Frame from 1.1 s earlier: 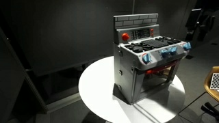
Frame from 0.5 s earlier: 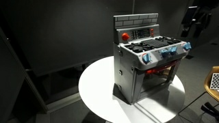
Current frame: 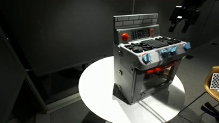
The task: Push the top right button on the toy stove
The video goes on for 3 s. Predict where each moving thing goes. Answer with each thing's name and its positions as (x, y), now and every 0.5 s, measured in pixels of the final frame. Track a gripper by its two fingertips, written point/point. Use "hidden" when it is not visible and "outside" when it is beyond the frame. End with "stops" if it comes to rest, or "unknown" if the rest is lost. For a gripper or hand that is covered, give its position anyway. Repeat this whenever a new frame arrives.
black robot gripper: (170, 31)/(183, 32) (160, 30)/(173, 30) (157, 30)/(170, 29) (154, 30)/(168, 28) (152, 29)/(165, 28) (156, 28)/(169, 27) (160, 27)/(174, 26)

